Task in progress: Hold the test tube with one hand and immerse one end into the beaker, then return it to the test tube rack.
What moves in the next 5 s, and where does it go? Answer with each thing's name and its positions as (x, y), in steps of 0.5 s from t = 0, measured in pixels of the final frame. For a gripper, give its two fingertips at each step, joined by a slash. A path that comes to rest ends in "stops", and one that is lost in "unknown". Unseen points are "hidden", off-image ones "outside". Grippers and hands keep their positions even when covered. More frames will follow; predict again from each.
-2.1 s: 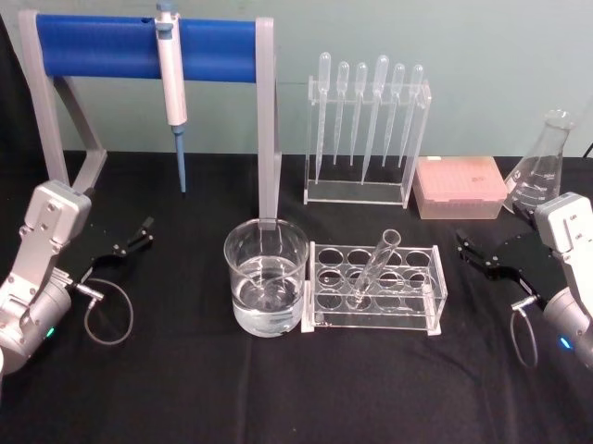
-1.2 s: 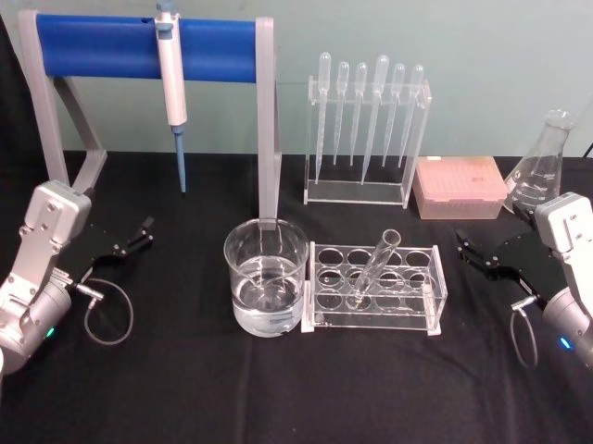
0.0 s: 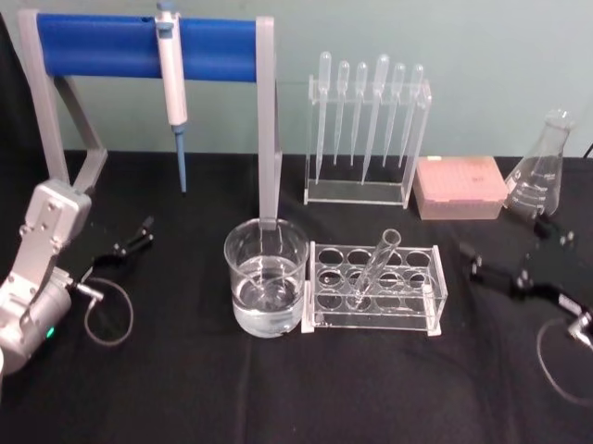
glass test tube: (372, 271) (372, 271) (372, 271) (372, 271) (372, 271) (373, 271) (373, 270) (374, 257) (382, 232) (390, 208) (392, 200)
robot's right gripper: (462, 254)/(508, 215) (427, 322)/(453, 269) (384, 309)/(409, 256) (362, 285)/(391, 238) (362, 281)/(389, 239) (369, 270)/(382, 250) (374, 266)/(381, 254) (375, 251)/(382, 239) (385, 221)/(392, 208) (392, 188)/(399, 175) (395, 170)/(403, 157)

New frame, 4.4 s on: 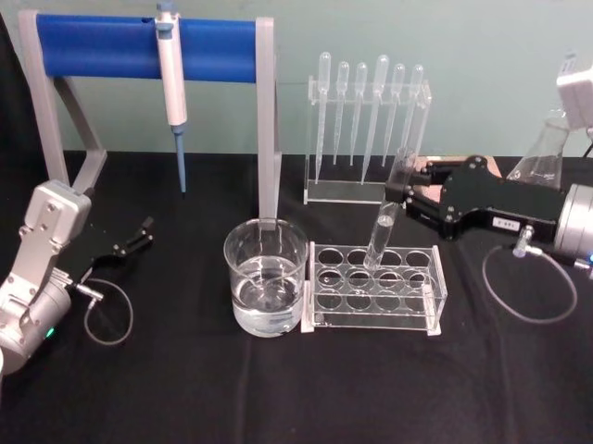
glass test tube: (389, 210) (392, 202) (394, 194) (395, 191) stops
robot's right gripper: (391, 195)/(399, 182) (394, 172)/(402, 159) stops

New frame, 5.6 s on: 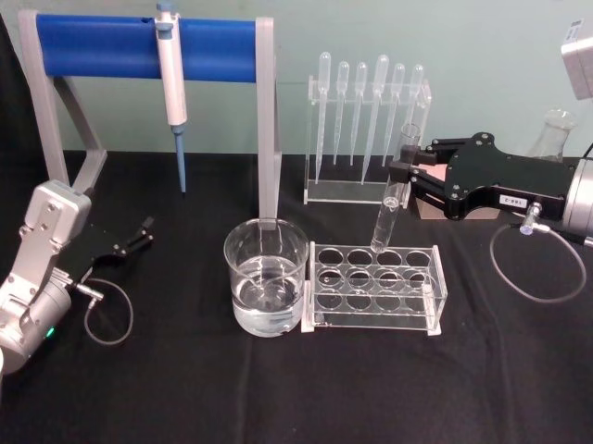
glass test tube: (395, 189) (395, 189) (395, 189) (352, 180) (309, 172) (280, 182) (269, 204) (267, 226) (271, 242) (274, 249) (275, 255)
robot's right gripper: (396, 174)/(404, 162) (396, 174)/(404, 162) (396, 174)/(404, 162) (368, 156)/(375, 142) (304, 143)/(312, 129) (275, 168)/(283, 154) (264, 190)/(271, 176) (262, 219)/(268, 206) (268, 234)/(274, 220) (270, 238)/(276, 225) (271, 245)/(278, 232)

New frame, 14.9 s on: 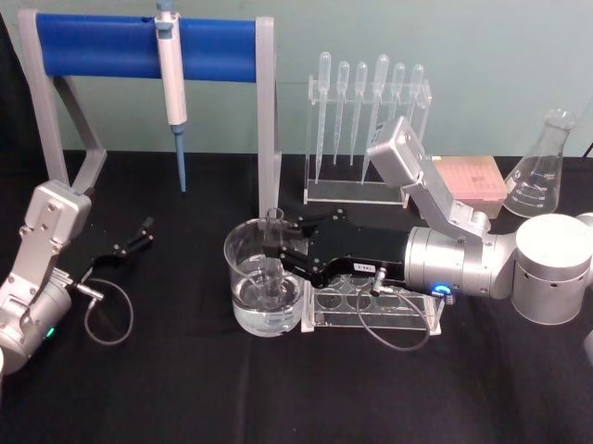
glass test tube: (273, 260) (273, 260) (271, 253) (271, 201) (317, 164) (381, 189) (386, 207) (378, 223) (376, 235) (373, 247) (370, 255)
robot's right gripper: (270, 251)/(276, 238) (270, 251)/(276, 238) (267, 244)/(274, 230) (271, 186)/(279, 171) (324, 146)/(331, 131) (397, 174)/(403, 159) (386, 201)/(392, 187) (380, 212)/(386, 198) (377, 225)/(383, 211) (373, 237)/(379, 224) (371, 244)/(377, 231)

